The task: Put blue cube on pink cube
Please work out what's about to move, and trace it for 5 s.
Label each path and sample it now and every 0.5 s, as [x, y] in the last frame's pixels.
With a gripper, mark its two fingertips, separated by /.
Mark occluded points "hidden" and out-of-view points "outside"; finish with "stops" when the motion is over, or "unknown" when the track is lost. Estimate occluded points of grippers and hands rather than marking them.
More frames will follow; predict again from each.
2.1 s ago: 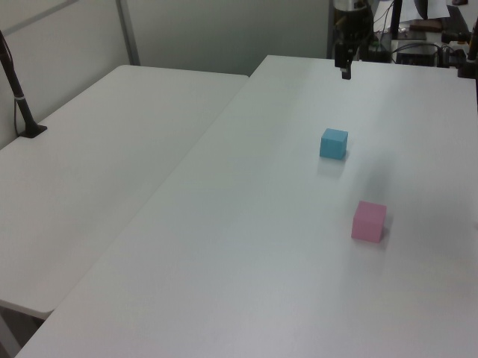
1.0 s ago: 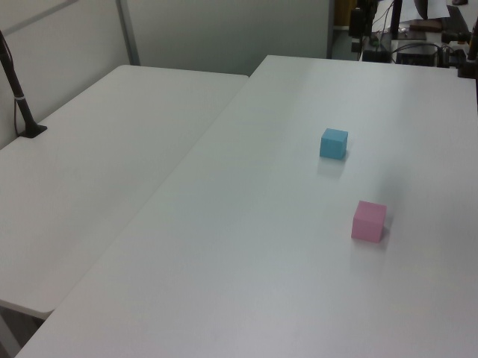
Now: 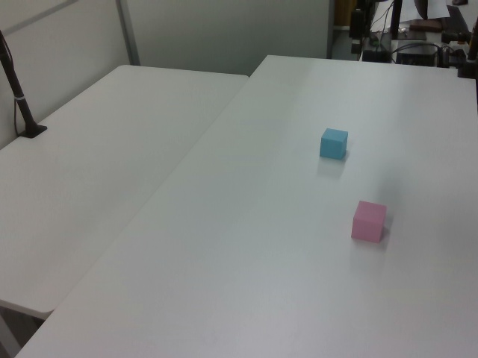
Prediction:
blue cube: [334, 144] [334, 144] [334, 144] [334, 144] [334, 144] [334, 144] [334, 144] [334, 144] [334, 144] [333, 141] [333, 125]
gripper: [365, 38]/[357, 53] [365, 38]/[357, 54] [365, 38]/[357, 54] [365, 39]/[357, 55] [370, 40]/[362, 56] [366, 61]/[358, 77] [343, 94]/[333, 108] [341, 114]/[332, 129] [341, 129]/[333, 146] [342, 133]/[338, 145] [341, 122]/[337, 132]

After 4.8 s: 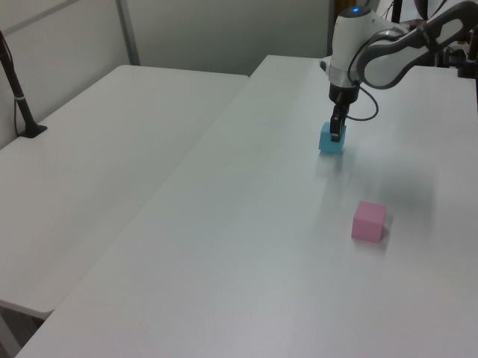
blue cube: [332, 138] [336, 99] [342, 66] [361, 72] [378, 101] [385, 161] [376, 193] [370, 201] stops
gripper: [340, 129]/[336, 140] [345, 90]/[339, 100] [351, 59]/[345, 67] [371, 60]/[367, 69] [387, 88]/[386, 99] [394, 155]/[391, 170] [384, 183]/[380, 196] [377, 191]/[373, 205] [377, 185]/[371, 207] [378, 154]/[367, 179] [375, 82]/[362, 102]

